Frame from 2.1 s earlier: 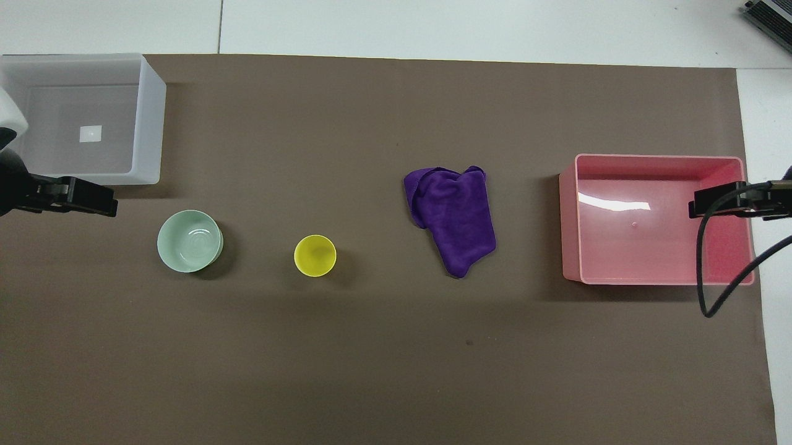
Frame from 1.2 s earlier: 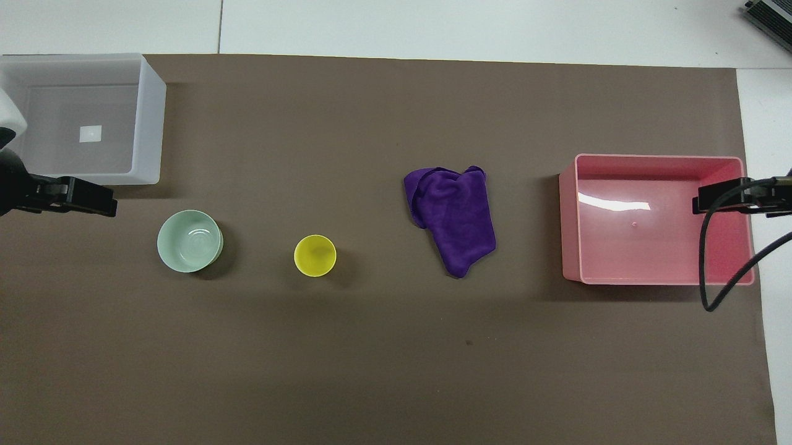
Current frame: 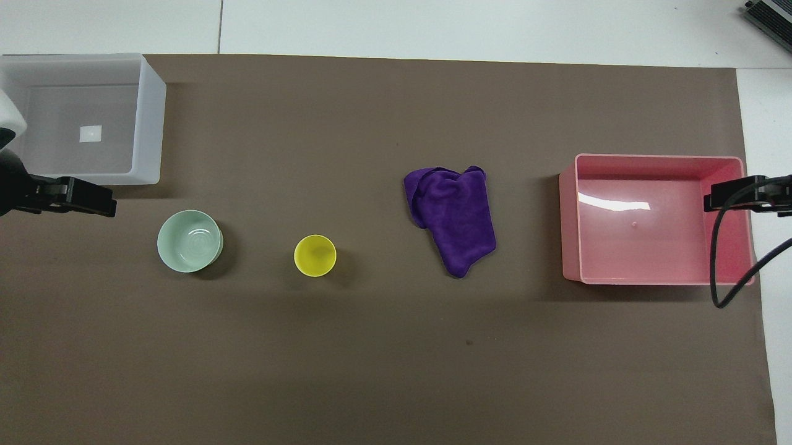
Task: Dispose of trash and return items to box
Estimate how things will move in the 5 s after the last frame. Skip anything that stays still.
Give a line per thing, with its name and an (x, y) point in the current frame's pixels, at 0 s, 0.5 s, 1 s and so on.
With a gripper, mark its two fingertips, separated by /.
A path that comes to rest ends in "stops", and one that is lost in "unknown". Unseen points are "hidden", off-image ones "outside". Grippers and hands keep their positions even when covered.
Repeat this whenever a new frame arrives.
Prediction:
pale green bowl: (189, 241) (189, 241) (189, 241) (189, 241) (191, 240) (196, 230) (162, 187) (118, 142) (77, 110) (73, 109) (81, 120)
purple cloth: (453, 219) (453, 219) (453, 219) (453, 219) (453, 219) (453, 219) (453, 219) (455, 217) (460, 213) (487, 194) (540, 196)
robot's left gripper: (107, 207)/(38, 204) (116, 200)/(50, 197) (131, 196)/(74, 194) (176, 214)/(129, 211) (189, 232)/(155, 231) (174, 231)/(172, 230) (137, 184)/(135, 184) (73, 128)/(71, 128) (36, 100)/(34, 101) (44, 110)/(43, 110) (53, 120)/(47, 121)
robot's right gripper: (779, 208)/(710, 204) (778, 212)/(709, 204) (779, 214)/(710, 206) (682, 189)/(619, 188) (565, 170)/(511, 174) (485, 181)/(439, 184) (468, 195)/(427, 199) (464, 202)/(434, 205) (459, 205)/(455, 205) (502, 182)/(497, 181) (556, 187)/(550, 186)

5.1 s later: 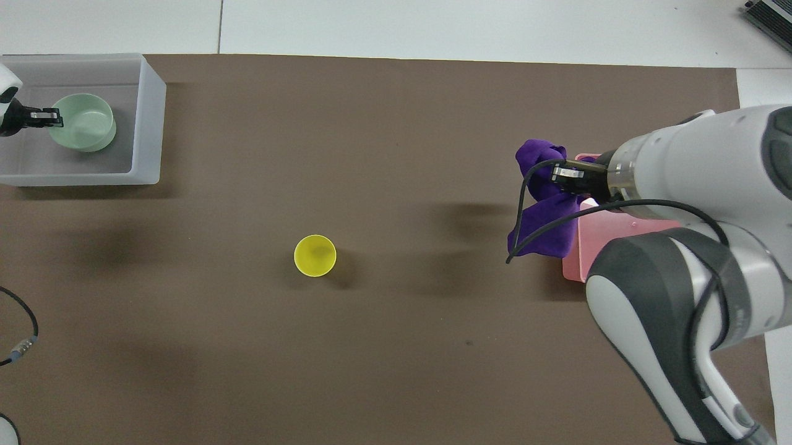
yellow cup: (316, 256) (316, 256) (316, 256) (316, 256) (316, 256) (317, 254) (318, 245) (275, 195) (153, 120) (59, 82) (33, 89)
purple cloth: (551, 198) (640, 191) (660, 200) (644, 213) (627, 225) stops
robot's left gripper: (55, 119)/(45, 120) (52, 107)/(24, 105) (131, 132)/(89, 123) (271, 199)/(233, 193) (305, 222)/(266, 217) (316, 249)/(279, 244) (306, 247)/(304, 247) (257, 194)/(255, 194) (129, 119)/(126, 119) (25, 84)/(23, 85) (7, 92)/(5, 92)
robot's right gripper: (572, 187)/(566, 186) (663, 179)/(657, 179) (699, 193)/(694, 193) (656, 208)/(651, 207) (657, 219)/(633, 218) (671, 199)/(621, 193) (711, 181)/(652, 169) (766, 200)/(697, 186) outside/(727, 202) outside/(725, 208) outside/(721, 208)

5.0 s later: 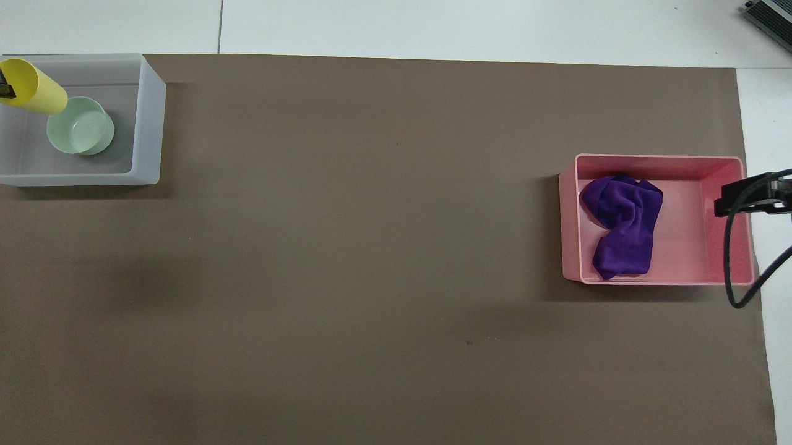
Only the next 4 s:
yellow cup: (31, 87) (53, 107) (69, 122) stops
robot's left gripper: (4, 89)/(2, 90) (26, 108)/(25, 109) (47, 120)/(40, 122) (58, 106)/(14, 113) (126, 110)/(73, 105) (140, 152)/(81, 139) (97, 170)/(28, 152) (109, 197)/(43, 182) (111, 200)/(45, 188)

